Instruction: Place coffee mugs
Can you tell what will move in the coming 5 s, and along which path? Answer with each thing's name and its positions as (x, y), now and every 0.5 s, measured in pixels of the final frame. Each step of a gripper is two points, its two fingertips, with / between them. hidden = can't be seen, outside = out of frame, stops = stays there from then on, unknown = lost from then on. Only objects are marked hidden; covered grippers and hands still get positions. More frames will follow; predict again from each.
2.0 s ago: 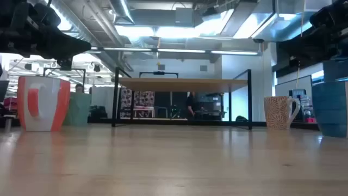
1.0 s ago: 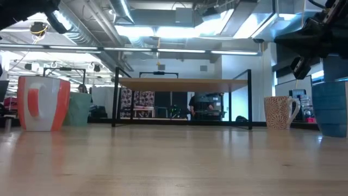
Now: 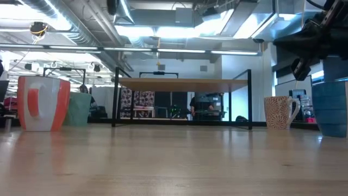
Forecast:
robot's left gripper: outside (96, 30)/(101, 20) (46, 57)/(54, 56) (31, 84)/(38, 84) (52, 61)/(60, 57) (34, 43)/(48, 36) (23, 72)/(41, 73) (29, 87)/(46, 89) (27, 95)/(44, 100) (25, 98)/(35, 101) (25, 94)/(30, 95)

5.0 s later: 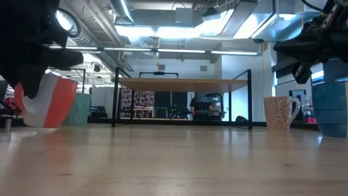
white and orange striped mug: (47, 100) (88, 53) (131, 29) (140, 42) (142, 62) (144, 64) (145, 66) (145, 67) stops
robot's left gripper: (25, 94)/(30, 95) (69, 46)/(73, 46) (119, 26)/(122, 26) (131, 40)/(134, 40) (135, 59)/(137, 59) (135, 69)/(138, 69) (137, 69)/(143, 69) (135, 60)/(143, 59) (144, 33)/(149, 27) (123, 29)/(127, 23) (79, 63)/(84, 63)
robot's right gripper: (274, 50)/(274, 50) (274, 50)/(274, 50) (274, 50)/(274, 50) (274, 50)/(274, 50) (274, 50)/(274, 50) (275, 50)/(275, 50) (275, 50)/(275, 50) (275, 50)/(275, 50) (273, 48)/(273, 48) (266, 28)/(266, 28) (234, 32)/(234, 32)

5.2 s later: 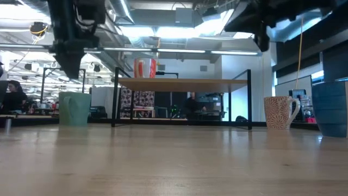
green mug: (75, 109) (75, 109) (83, 102) (104, 85) (126, 67) (139, 75) (151, 89) (163, 102) (165, 105) stops
robot's left gripper: (73, 79)/(77, 79) (78, 92)/(80, 93) (77, 99)/(77, 99) (76, 51)/(77, 50) (126, 37)/(126, 36) (170, 78)/(171, 77) (178, 76)/(185, 72) outside (66, 8)/outside (57, 6)/outside (56, 6)/outside
robot's right gripper: (223, 29)/(223, 29) (214, 27)/(214, 27) (214, 27)/(214, 27) (221, 12)/(221, 12) (264, 21)/(264, 21) (302, 38)/(302, 38) (310, 34)/(307, 40) outside/(260, 8) (169, 33)/(192, 51) (160, 87)/(182, 95) (174, 98)/(176, 98)

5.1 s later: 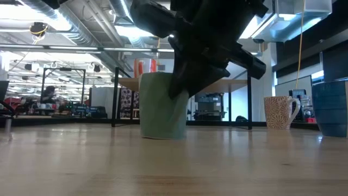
green mug: (164, 106) (169, 57) (168, 36) (172, 57) (170, 67) (167, 70) stops
robot's left gripper: (56, 6)/outside outside outside outside outside outside outside outside outside outside outside
robot's right gripper: (174, 98)/(176, 98) (175, 38)/(177, 39) (171, 28)/(172, 29) (172, 52)/(173, 52) (170, 63)/(171, 64) (165, 66)/(168, 66) (163, 60)/(172, 62) (166, 29)/(175, 33) outside (259, 6)/(269, 12) outside

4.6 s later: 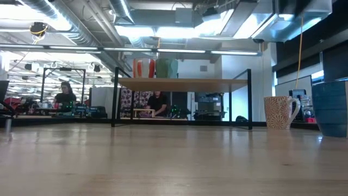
blue and white mug: (335, 109) (335, 109) (335, 109) (297, 82) (258, 55) (216, 33) (192, 35) (199, 58) (191, 68) stops
robot's right gripper: (281, 16)/(293, 22) outside outside outside (306, 68)/(309, 68) (224, 33)/(226, 34) (197, 38)/(199, 38) (202, 59)/(204, 59) (194, 70)/(196, 70) (186, 68)/(190, 69) (190, 58)/(201, 60)

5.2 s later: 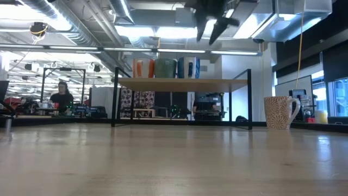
brown patterned mug: (280, 112) (280, 112) (280, 112) (280, 112) (280, 112) (281, 110) (286, 102) (271, 75) (256, 48) (192, 39) (149, 42)
robot's left gripper: outside outside (85, 8)/(83, 1) (96, 14)/(97, 8) (97, 15)/(98, 9) (97, 15)/(98, 9) (97, 15)/(98, 9) (98, 15)/(98, 9) (94, 16)/(94, 11) (91, 9)/(89, 4) (92, 9)/(90, 4)
robot's right gripper: (198, 42)/(209, 45) (248, 29)/(258, 31) (293, 66)/(305, 66) (291, 91)/(300, 89) (291, 103)/(301, 102) (290, 109)/(295, 109) (297, 97)/(299, 97) (300, 61)/(302, 61) (277, 40)/(278, 40) (202, 34)/(204, 36) (152, 38)/(154, 39)

